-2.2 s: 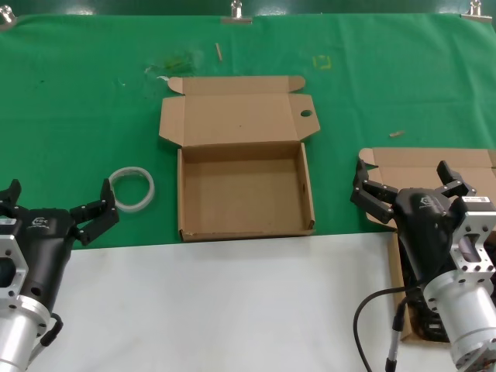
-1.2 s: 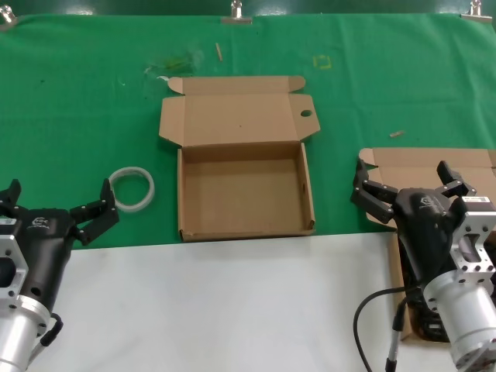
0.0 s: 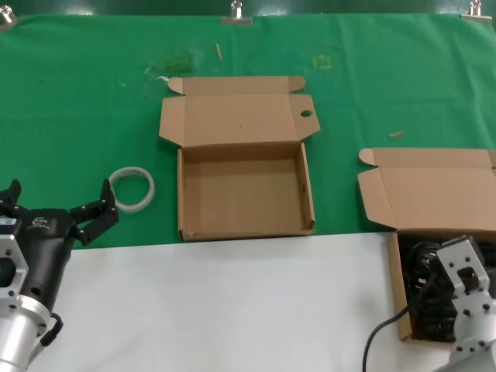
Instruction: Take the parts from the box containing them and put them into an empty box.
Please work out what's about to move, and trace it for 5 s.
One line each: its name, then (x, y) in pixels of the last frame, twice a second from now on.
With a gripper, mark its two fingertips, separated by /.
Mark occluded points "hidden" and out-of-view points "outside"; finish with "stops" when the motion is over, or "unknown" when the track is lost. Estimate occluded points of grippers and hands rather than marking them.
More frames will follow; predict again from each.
bundled black power cord: (459, 254) (459, 254) (459, 254) (459, 254) (459, 254) (459, 254) (465, 246) (444, 215) (398, 165) (314, 148) (253, 150)
robot's right gripper: (456, 270)/outside (454, 295)/outside (454, 281)/outside (458, 278)/outside (460, 275)/outside (468, 270)/(494, 244) (469, 265)/(482, 253) (465, 217)/(473, 210) (390, 169)/(396, 161) (309, 149)/(313, 141) (252, 155)/(257, 146)

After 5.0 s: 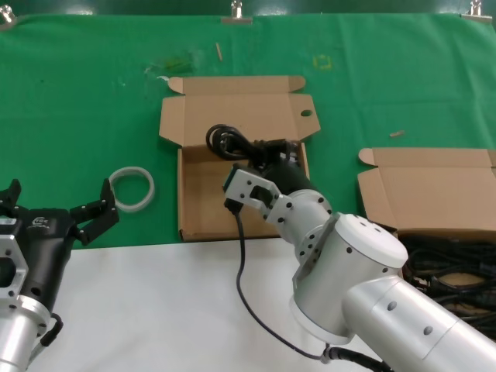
bundled black power cord: (253, 150) (243, 155) (237, 158) (237, 167) stops
robot's right gripper: (252, 155)/(257, 146) (239, 161)/(244, 153) (236, 163)/(242, 152) (232, 170)/(247, 147) (227, 172)/(265, 132) (238, 162)/(299, 126) (266, 153)/(339, 129) (306, 151)/(383, 141) (351, 160)/(429, 160) (360, 162)/(437, 164) (360, 162)/(437, 164)

